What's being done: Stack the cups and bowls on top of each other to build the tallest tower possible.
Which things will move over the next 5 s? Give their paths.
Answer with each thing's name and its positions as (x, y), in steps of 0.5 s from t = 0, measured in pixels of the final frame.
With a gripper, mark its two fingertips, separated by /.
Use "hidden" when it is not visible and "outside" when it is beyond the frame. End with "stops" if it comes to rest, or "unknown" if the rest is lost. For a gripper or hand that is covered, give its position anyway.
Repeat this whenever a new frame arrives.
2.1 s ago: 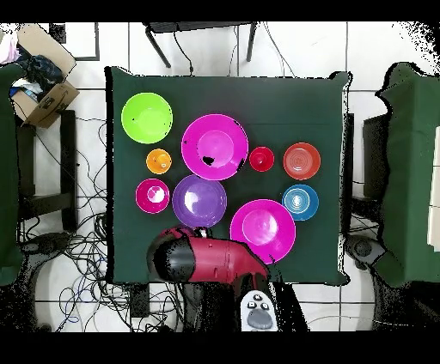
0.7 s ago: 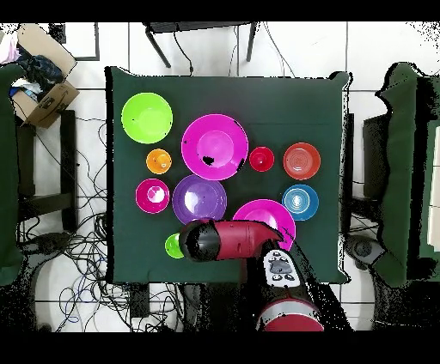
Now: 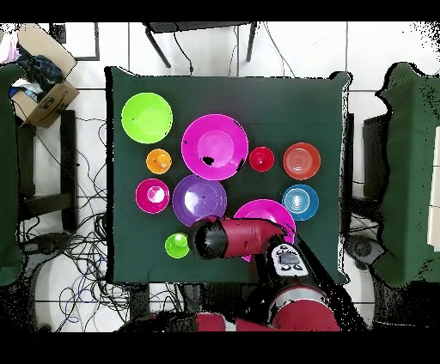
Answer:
purple bowl: (199, 201) (199, 205) (201, 206) (197, 203) (191, 198) (190, 197) (190, 197) (190, 201) (188, 215) (187, 207) (187, 207)
pink cup: (153, 196) (153, 196) (153, 196) (152, 196) (146, 195) stops
gripper: (211, 224)/(223, 221) (214, 224)/(226, 221) (210, 222)/(222, 220) (207, 217)/(219, 215) (202, 210)/(214, 207) (201, 210)/(214, 207) (201, 210)/(213, 207) (201, 213)/(213, 211) (204, 211)/(211, 210) (206, 209)/(210, 208) (209, 206)/(210, 206)

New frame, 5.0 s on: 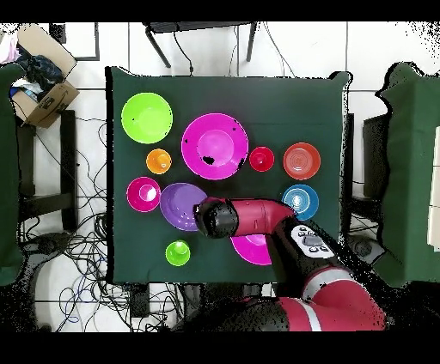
purple bowl: (187, 207) (188, 210) (187, 205) (185, 191) (181, 183) (181, 180) (185, 174) (188, 167) (189, 162) (195, 159) (200, 154)
gripper: (209, 206)/(210, 206) (212, 208)/(212, 208) (211, 205)/(211, 205) (209, 185)/(209, 185) (205, 181)/(205, 181) (206, 179)/(206, 179) (210, 174)/(210, 174) (214, 162)/(214, 162) (213, 154)/(213, 154) (218, 151)/(218, 151) (223, 145)/(223, 145)

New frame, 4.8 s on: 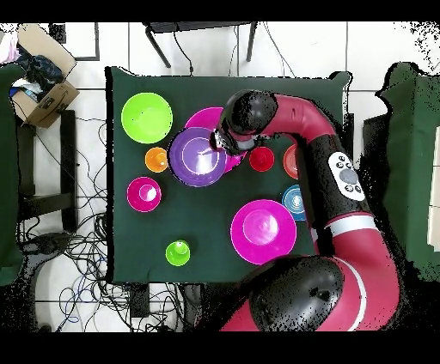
purple bowl: (198, 157) (204, 149) (213, 138) (216, 140) stops
gripper: (221, 148)/(221, 148) (227, 140)/(227, 140) (237, 131)/(237, 131) (233, 129)/(245, 126) (235, 132)/(247, 128) (242, 134)/(254, 130) (275, 147)/(289, 142) (297, 161)/(311, 157) (280, 170)/(294, 164) (272, 177)/(285, 172) (273, 185)/(286, 179)

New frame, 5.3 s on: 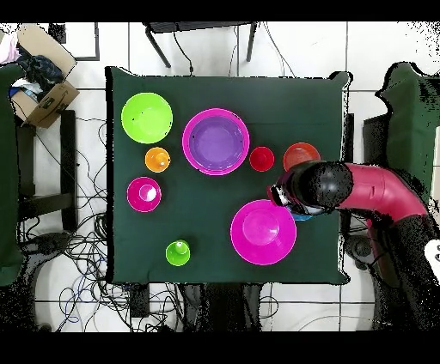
gripper: (276, 193)/(289, 188) (287, 205)/(300, 200) (286, 206)/(298, 202) (276, 207)/(288, 203) (274, 208)/(286, 204) (276, 209)/(289, 205) (280, 211)/(292, 208) (280, 216)/(293, 213) (288, 220)/(301, 216) (289, 220)/(301, 216) (285, 223)/(297, 220)

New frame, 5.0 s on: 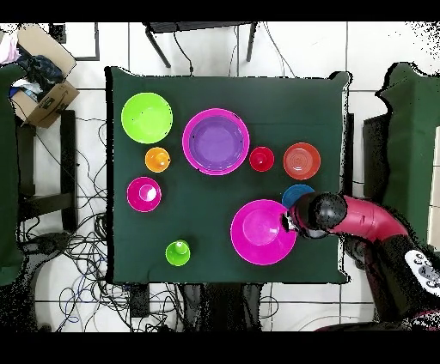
gripper: (285, 223)/(296, 220) (285, 226)/(297, 223) (283, 226)/(295, 223) (284, 228)/(295, 225) (282, 228)/(294, 225) (285, 216)/(297, 212) (288, 206)/(300, 203) (288, 201)/(300, 198) (289, 200)/(301, 197) (294, 194)/(306, 190) (297, 186)/(310, 182)

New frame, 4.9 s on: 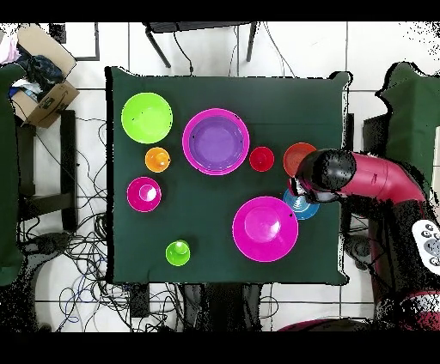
gripper: (297, 188)/(310, 185) (299, 182)/(312, 179) (300, 180)/(312, 176) (302, 181)/(314, 176) (308, 180)/(319, 174) (304, 174)/(315, 167) (299, 177)/(309, 169) (297, 177)/(307, 170) (291, 173)/(301, 166) (286, 174)/(296, 167) (284, 180)/(293, 173)

